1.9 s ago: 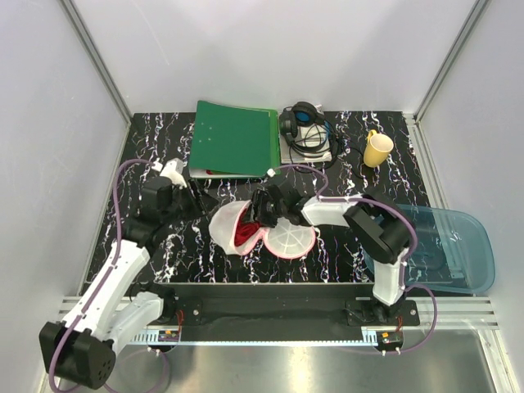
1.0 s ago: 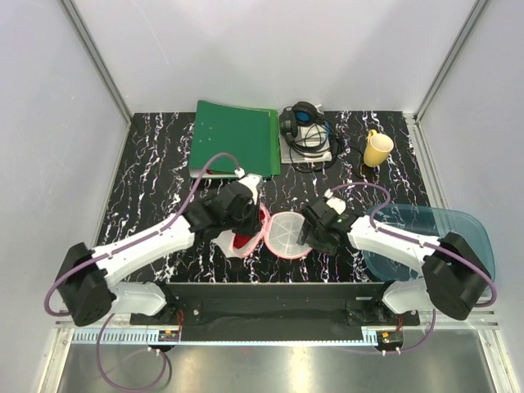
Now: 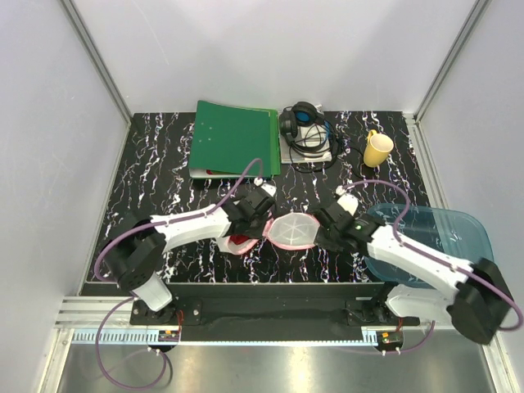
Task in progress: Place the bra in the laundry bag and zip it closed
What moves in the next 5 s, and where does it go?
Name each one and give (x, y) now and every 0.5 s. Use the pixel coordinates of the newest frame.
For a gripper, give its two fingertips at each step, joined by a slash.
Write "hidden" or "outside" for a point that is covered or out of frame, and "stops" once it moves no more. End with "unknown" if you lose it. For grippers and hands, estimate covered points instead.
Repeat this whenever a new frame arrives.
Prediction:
white mesh laundry bag with pink trim: (268, 229) (275, 216) (277, 216) (272, 214) (267, 214) (267, 214) (265, 210) (256, 206) (247, 207) (247, 213) (249, 215)
red bra: (244, 229) (256, 217) (260, 216) hidden hidden (254, 217) hidden hidden hidden hidden hidden
robot's left gripper: (257, 231)/(258, 232) (253, 226)/(263, 229) (272, 215)/(291, 234) (286, 227)/(296, 236) (274, 213)/(274, 213) (271, 210)/(288, 212) (272, 211)/(272, 211) (254, 209)/(254, 209) (242, 207)/(242, 207) (219, 207)/(227, 204) (249, 243)/(261, 244)
robot's right gripper: (319, 241)/(319, 241) (318, 219)/(318, 219) (316, 219)/(316, 219) (313, 217)/(313, 217) (302, 226)/(320, 232) (298, 228)/(315, 236) (287, 237)/(304, 251) (270, 216)/(281, 230) (261, 218)/(265, 224) (261, 216)/(261, 216) (263, 219)/(263, 219)

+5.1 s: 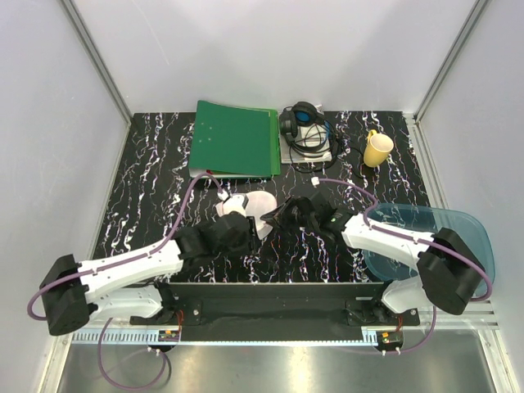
white mesh laundry bag with pink trim: (250, 215) (252, 216) (258, 216) (260, 215) (261, 215) (260, 216) (264, 218) (273, 223) (275, 223) (269, 216) (290, 235)
robot's left gripper: (249, 242)/(260, 243) (252, 234)/(253, 234) (242, 234)/(249, 234) (250, 237)/(261, 239) (253, 239)/(261, 240) (250, 235)/(250, 235) (249, 234)/(249, 234) (279, 241)/(279, 241) (262, 236)/(262, 236) (256, 237)/(256, 237) (278, 248)/(278, 248)
robot's right gripper: (264, 219)/(264, 219) (265, 219)/(265, 219) (269, 218)/(269, 218) (270, 218)/(270, 218) (270, 217)/(270, 217) (270, 217)/(270, 217) (268, 199)/(281, 206) (278, 224)/(295, 238) (285, 223)/(285, 223) (266, 203)/(282, 212) (288, 224)/(309, 237)

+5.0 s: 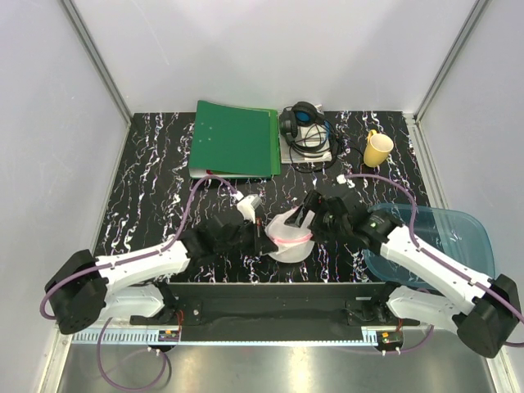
white mesh laundry bag with pink trim: (290, 235) (293, 237) (294, 238) (295, 236) (300, 227) (295, 225) (295, 226) (294, 226) (293, 227) (275, 211) (257, 229)
robot's left gripper: (277, 247)/(277, 247) (279, 243)/(279, 243) (285, 254)/(285, 254) (284, 257)/(284, 257) (260, 238)/(260, 238) (279, 246)/(289, 249) (285, 240)/(294, 241) (288, 238)/(291, 238) (284, 238)/(284, 238) (266, 234)/(266, 234) (275, 231)/(275, 231)
robot's right gripper: (287, 223)/(308, 236) (307, 243)/(330, 256) (292, 241)/(304, 264) (303, 248)/(303, 248) (311, 228)/(311, 228) (301, 223)/(301, 223) (300, 224)/(300, 224) (300, 224)/(300, 224) (300, 225)/(300, 225) (283, 203)/(283, 203) (280, 209)/(300, 217)

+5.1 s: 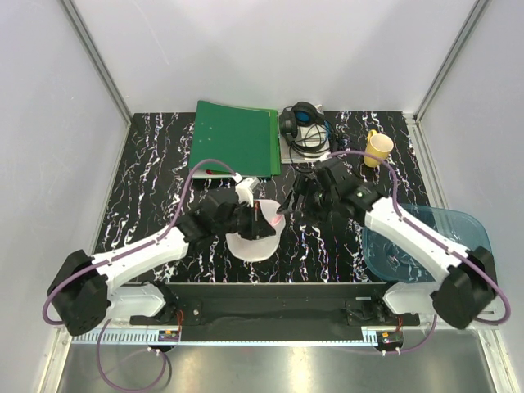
white mesh laundry bag with pink trim: (255, 231) (258, 232) (257, 223) (255, 213) (252, 233) (254, 233) (253, 230) (260, 235) stops
robot's left gripper: (276, 232)/(276, 232) (277, 235)/(277, 235) (244, 225)/(244, 225) (263, 240)/(263, 240) (275, 236)/(275, 236) (272, 236)/(272, 236) (240, 241)/(240, 241) (254, 237)/(254, 237) (271, 248)/(271, 248) (272, 249)/(272, 249) (260, 243)/(260, 243)
robot's right gripper: (279, 211)/(298, 221) (274, 219)/(279, 223) (278, 213)/(278, 213) (262, 189)/(276, 194) (274, 212)/(294, 218) (270, 218)/(270, 218) (278, 199)/(278, 199) (265, 209)/(286, 214) (272, 219)/(285, 232) (270, 225)/(270, 225) (269, 223)/(269, 223)

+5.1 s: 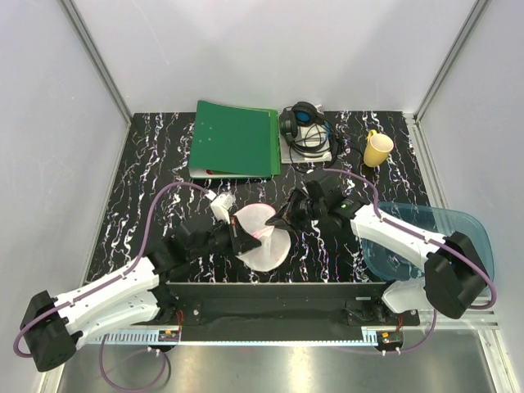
white mesh laundry bag with pink trim: (261, 237) (264, 233) (267, 232) (270, 233) stops
robot's left gripper: (260, 242)/(260, 242) (246, 239)/(260, 246) (250, 248)/(262, 257) (252, 242)/(252, 242) (254, 242)/(254, 242) (256, 245)/(256, 245) (256, 245)/(256, 245) (253, 246)/(253, 246) (249, 249)/(249, 249) (250, 245)/(250, 245) (254, 236)/(266, 256)
robot's right gripper: (269, 223)/(269, 223) (278, 221)/(278, 221) (272, 220)/(272, 220) (270, 214)/(284, 222) (277, 236)/(286, 236) (267, 233)/(274, 233) (269, 231)/(269, 231) (279, 230)/(279, 230) (273, 234)/(290, 233) (268, 210)/(286, 215) (278, 221)/(279, 221)

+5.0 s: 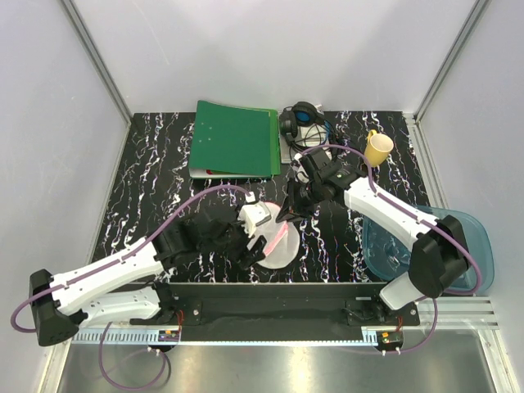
white mesh laundry bag with pink trim: (270, 236) (273, 237) (277, 236) (284, 230) (284, 224) (284, 223) (283, 222) (280, 223) (268, 228) (273, 236) (280, 225)
robot's left gripper: (253, 236)/(265, 256) (270, 238)/(277, 250) (266, 234)/(266, 234) (258, 219)/(273, 231) (281, 224)/(294, 228) (286, 224)/(297, 225) (286, 220)/(291, 220) (278, 222)/(278, 222) (258, 233)/(258, 233) (282, 239)/(282, 239) (275, 238)/(275, 238)
robot's right gripper: (278, 221)/(279, 221) (278, 221)/(278, 221) (278, 220)/(278, 220) (289, 215)/(289, 215) (289, 209)/(289, 209) (286, 206)/(286, 206) (285, 207)/(285, 207) (284, 208)/(284, 208) (283, 202)/(293, 208) (289, 222)/(306, 234) (293, 216)/(293, 216)

